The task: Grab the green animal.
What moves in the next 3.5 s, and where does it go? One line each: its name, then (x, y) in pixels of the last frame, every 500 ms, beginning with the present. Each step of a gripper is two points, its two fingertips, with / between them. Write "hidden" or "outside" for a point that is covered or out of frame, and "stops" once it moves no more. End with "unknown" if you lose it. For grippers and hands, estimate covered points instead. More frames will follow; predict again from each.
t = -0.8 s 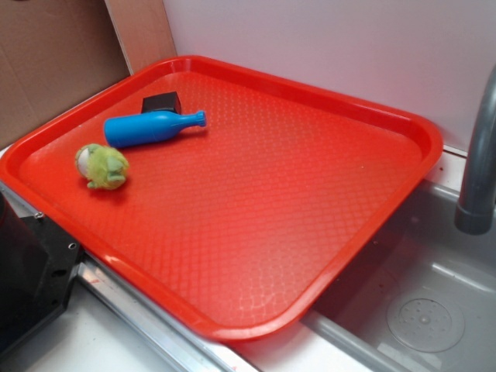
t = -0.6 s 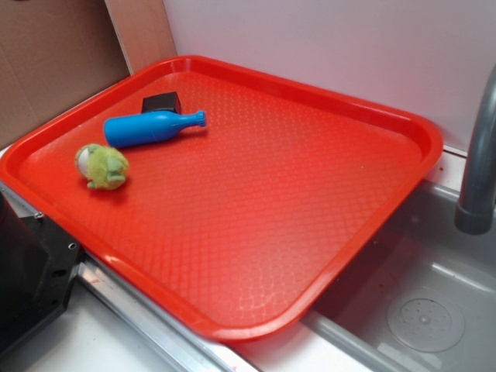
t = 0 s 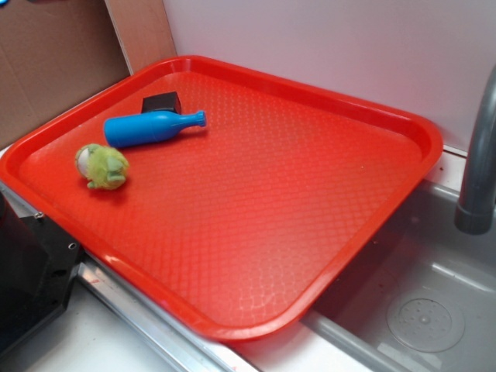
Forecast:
green plush animal: (102, 167) (102, 167) (102, 167) (99, 169) (97, 172) (96, 158) (97, 85) (97, 24)
robot's right gripper: outside (34, 56)/(104, 38) (57, 125)/(116, 97) (71, 175)/(122, 147) (81, 196)/(119, 173) (84, 184)/(118, 170) (96, 94)/(132, 88) (105, 36)/(140, 36)

